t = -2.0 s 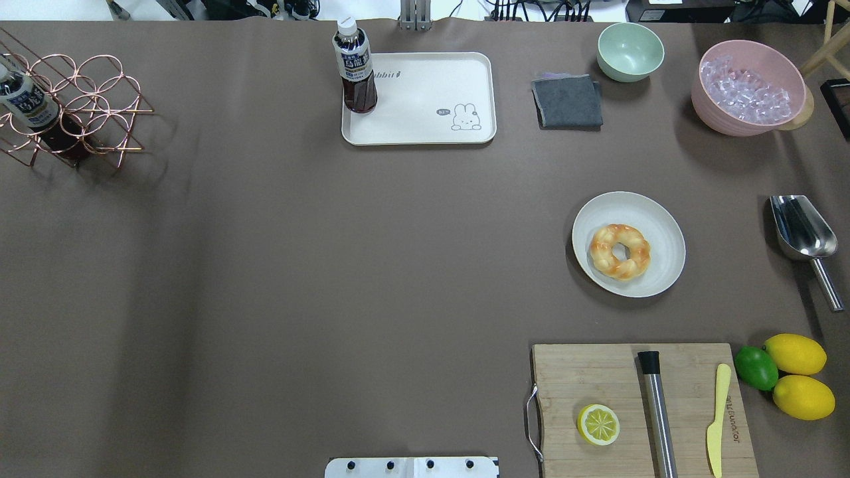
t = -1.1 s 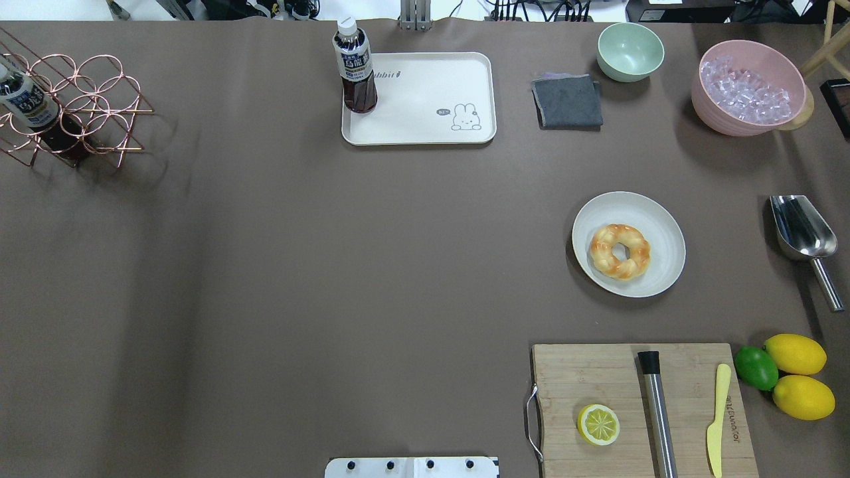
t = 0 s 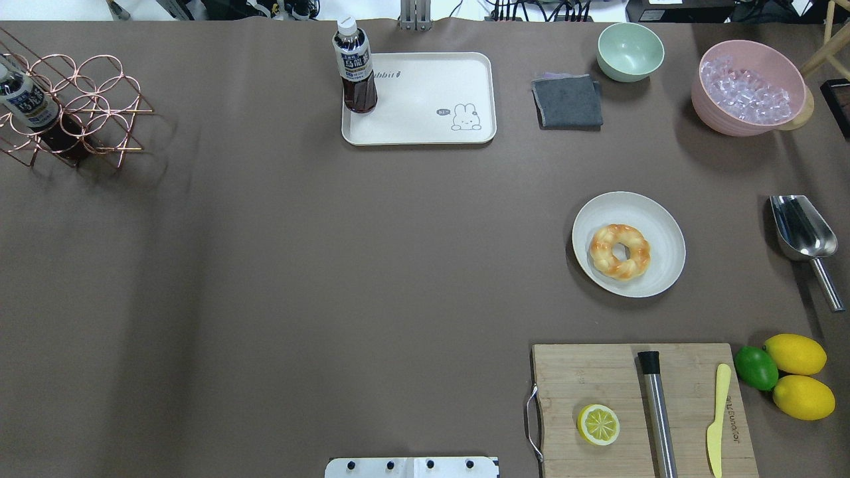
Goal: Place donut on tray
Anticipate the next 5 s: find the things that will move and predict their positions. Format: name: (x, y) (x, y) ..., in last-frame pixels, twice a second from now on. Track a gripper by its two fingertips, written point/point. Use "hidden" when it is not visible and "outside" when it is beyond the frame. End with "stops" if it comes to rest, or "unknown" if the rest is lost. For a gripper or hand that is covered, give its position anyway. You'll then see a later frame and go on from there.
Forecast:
white round plate: (628, 244) (628, 244) (628, 244) (628, 244) (628, 244) (628, 244) (628, 244) (613, 242) (595, 211) (546, 150) (465, 81)
golden donut: (620, 251) (620, 251) (620, 251) (620, 251) (620, 251) (620, 251) (620, 251) (604, 250) (587, 219) (538, 158) (457, 87)
black robot gripper: outside outside outside (828, 195)/(831, 201) (741, 211)/(742, 219) (671, 231)/(670, 239) (658, 251)/(659, 256) (660, 256)/(660, 260) (644, 228)/(645, 232) (591, 172)/(592, 176) (501, 109)/(503, 113)

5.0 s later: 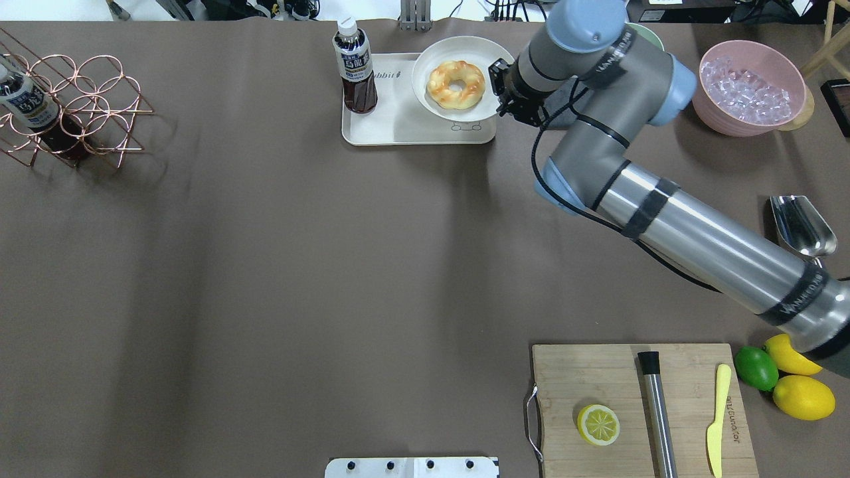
white round plate: (464, 80) (444, 86) stops
golden donut: (456, 85) (438, 85) stops
black robot gripper: (499, 108)/(501, 112) (479, 105)/(481, 110) (469, 86)/(472, 94) (506, 83)/(508, 93) (628, 114)/(628, 124) (803, 159)/(804, 167) outside outside outside outside outside

